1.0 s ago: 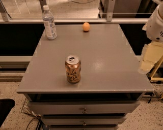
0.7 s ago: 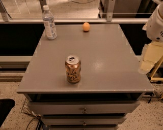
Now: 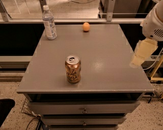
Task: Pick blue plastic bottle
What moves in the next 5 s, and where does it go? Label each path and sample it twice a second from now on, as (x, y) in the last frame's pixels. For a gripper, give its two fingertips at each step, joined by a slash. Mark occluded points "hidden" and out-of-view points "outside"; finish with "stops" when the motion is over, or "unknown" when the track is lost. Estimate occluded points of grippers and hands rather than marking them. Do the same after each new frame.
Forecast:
robot gripper: (132, 66)/(134, 55) (114, 50)/(118, 42) (101, 37)/(105, 30) (87, 32)/(92, 26) (72, 28)/(76, 23) (67, 28)/(72, 23) (59, 28)/(64, 23) (51, 29)/(56, 24) (43, 29)/(50, 23) (41, 31)/(50, 22) (41, 32)/(51, 20)

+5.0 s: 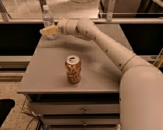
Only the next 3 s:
clear plastic bottle with blue label: (50, 24) (50, 24) (49, 24) (48, 24) (47, 24) (48, 19) (51, 11)
robot gripper: (41, 32)/(51, 20) (41, 29)/(48, 20) (42, 26)/(46, 21) (41, 26)/(45, 22) (41, 26)/(45, 22) (42, 22)/(46, 17) (44, 14)/(48, 8)

